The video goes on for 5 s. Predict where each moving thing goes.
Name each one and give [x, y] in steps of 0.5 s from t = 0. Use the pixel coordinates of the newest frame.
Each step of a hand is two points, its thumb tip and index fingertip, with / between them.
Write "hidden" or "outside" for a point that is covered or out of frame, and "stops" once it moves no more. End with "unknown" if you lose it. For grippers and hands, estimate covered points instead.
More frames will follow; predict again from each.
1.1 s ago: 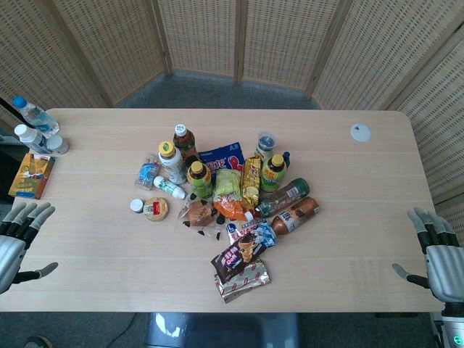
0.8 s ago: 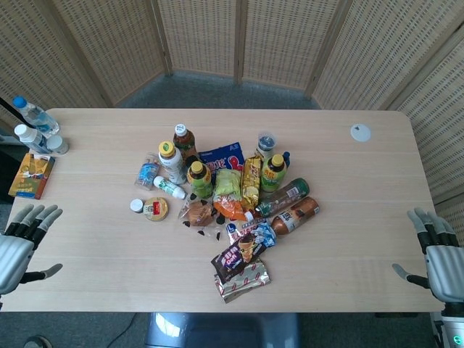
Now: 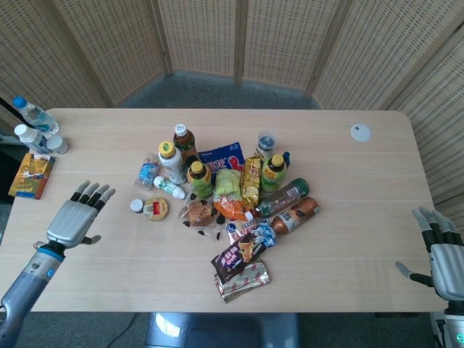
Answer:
small white-capped bottle: [137, 206] [137, 206] [137, 206] [137, 206] [132, 214] [127, 219] [126, 220] [126, 220] [123, 224] [121, 221] [120, 215]
left hand: [100, 237]/[115, 190] [115, 235]/[132, 191] [129, 232]/[144, 194] [127, 231]/[142, 196] [121, 238]/[136, 206] [117, 238]/[133, 207] [121, 237]/[135, 207] [122, 234]/[133, 208] [124, 232]/[132, 212] [123, 229]/[130, 213] [121, 216]/[128, 206]

